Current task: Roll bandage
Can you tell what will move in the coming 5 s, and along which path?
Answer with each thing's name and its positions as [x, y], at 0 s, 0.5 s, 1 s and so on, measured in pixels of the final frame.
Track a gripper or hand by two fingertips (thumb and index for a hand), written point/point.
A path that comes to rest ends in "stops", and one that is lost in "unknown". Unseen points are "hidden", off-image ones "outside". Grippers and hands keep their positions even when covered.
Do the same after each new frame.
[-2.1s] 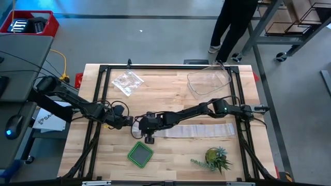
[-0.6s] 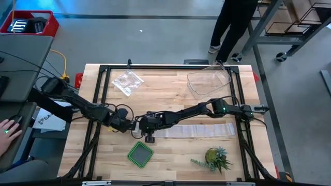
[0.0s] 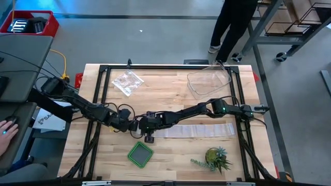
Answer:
black computer mouse: [10, 126] [11, 126] [12, 127] [7, 128] [4, 129] [6, 128] [6, 127] [3, 130] [1, 134] [1, 137] [4, 135]
hand on the left: [4, 121]/[11, 122] [6, 121]/[13, 122] [7, 122]/[14, 123] [3, 125]/[7, 125] [0, 125]/[5, 126] [1, 125]/[8, 125] [0, 125]/[7, 125] [0, 131]/[6, 131] [0, 138]/[4, 138] [0, 141]/[3, 141] [1, 136]/[6, 137]
robot's right gripper: [143, 130]/[143, 130] [143, 129]/[143, 129] [147, 129]/[147, 129] [147, 123]/[147, 123] [154, 124]/[154, 124] [158, 120]/[158, 120] [161, 120]/[161, 120] [172, 126]/[172, 126] [167, 132]/[167, 132] [169, 130]/[169, 130] [172, 133]/[172, 133]

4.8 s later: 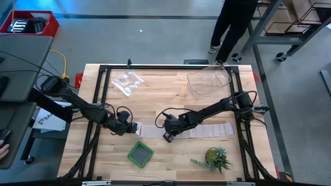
black computer mouse: [3, 138] [7, 130] [12, 121] hidden hidden [2, 137] [2, 137] [2, 137] [4, 135] [4, 133] [6, 131]
hand on the left: [0, 141]/[4, 141] [4, 129]/[9, 130] [7, 118]/[15, 120] outside outside [0, 139]/[5, 138] [0, 137]/[4, 137] [0, 137]/[5, 137] stops
robot's left gripper: [135, 130]/[135, 130] [134, 129]/[135, 129] [136, 130]/[136, 130] [137, 130]/[137, 131] [134, 130]/[134, 130] [130, 128]/[130, 128] [128, 128]/[129, 128] [129, 127]/[130, 127] [134, 128]/[134, 129] [137, 129]/[139, 130] [141, 129]/[143, 130]

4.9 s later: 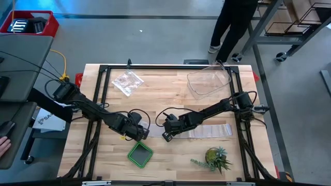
hand on the left: [0, 137]/[6, 137] [0, 138]/[9, 138] [1, 137]/[9, 140] [3, 134]/[11, 137] [4, 131]/[13, 134] [5, 134]/[13, 137] [6, 134]/[14, 137] [4, 137]/[10, 139] [1, 139]/[6, 141] [0, 141]/[4, 143] outside
robot's left gripper: [140, 128]/[142, 129] [141, 127]/[146, 129] [135, 128]/[141, 131] [136, 131]/[140, 132] [139, 132]/[143, 134] [142, 131]/[146, 133] [143, 132]/[143, 132] [145, 132]/[145, 132] [145, 133]/[145, 133] [146, 132]/[146, 132] [148, 125]/[148, 125]
robot's right gripper: [169, 131]/[169, 131] [169, 131]/[169, 131] [169, 131]/[169, 131] [169, 132]/[169, 132] [169, 132]/[169, 132] [169, 132]/[169, 132] [169, 132]/[169, 132] [169, 132]/[169, 132] [169, 132]/[169, 132] [171, 135]/[171, 135] [174, 137]/[174, 137]

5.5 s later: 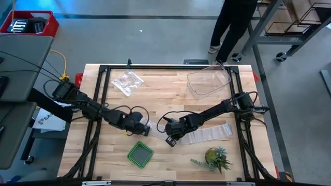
robot's left gripper: [144, 130]/[144, 130] [144, 132]/[144, 132] [141, 123]/[141, 123] [126, 129]/[126, 129] [127, 130]/[127, 130] [136, 127]/[136, 127] [141, 129]/[141, 129] [141, 131]/[141, 131] [136, 128]/[136, 128] [136, 133]/[136, 133] [139, 129]/[139, 129]
robot's right gripper: [173, 136]/[173, 136] [172, 136]/[172, 136] [169, 134]/[169, 134] [155, 131]/[155, 131] [154, 131]/[154, 131] [152, 129]/[152, 129] [152, 128]/[152, 128] [154, 131]/[154, 131] [156, 129]/[156, 129] [156, 128]/[156, 128] [155, 125]/[155, 125]

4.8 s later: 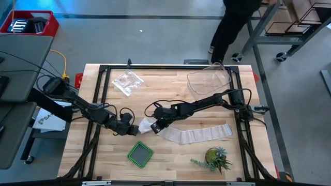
robot's left gripper: [138, 132]/[138, 132] [141, 129]/[141, 129] [142, 129]/[142, 129] [146, 132]/[146, 132] [142, 135]/[142, 135] [143, 133]/[143, 133] [142, 136]/[142, 136] [149, 127]/[149, 127] [153, 130]/[153, 130] [153, 131]/[153, 131] [149, 130]/[149, 130]
robot's right gripper: [156, 127]/[156, 127] [155, 125]/[155, 125] [155, 126]/[155, 126] [152, 125]/[152, 125] [150, 125]/[150, 125] [147, 120]/[147, 120] [148, 114]/[148, 114] [162, 131]/[162, 131] [164, 133]/[164, 133] [165, 133]/[165, 133] [171, 133]/[171, 133]

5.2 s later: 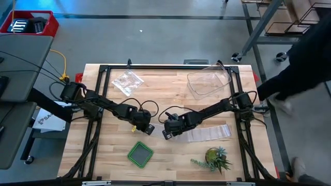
robot's left gripper: [147, 130]/[147, 130] [143, 125]/[143, 125] [143, 121]/[143, 121] [147, 126]/[147, 126] [144, 109]/[144, 109] [144, 112]/[144, 112] [137, 117]/[137, 117] [132, 117]/[132, 117] [129, 115]/[129, 115] [123, 122]/[123, 122] [125, 125]/[125, 125]
robot's right gripper: [173, 132]/[173, 132] [174, 129]/[174, 129] [174, 129]/[174, 129] [171, 128]/[171, 128] [170, 123]/[170, 123] [178, 129]/[178, 129] [197, 133]/[197, 133] [218, 131]/[218, 131] [209, 130]/[209, 130] [184, 126]/[184, 126] [162, 124]/[162, 124]

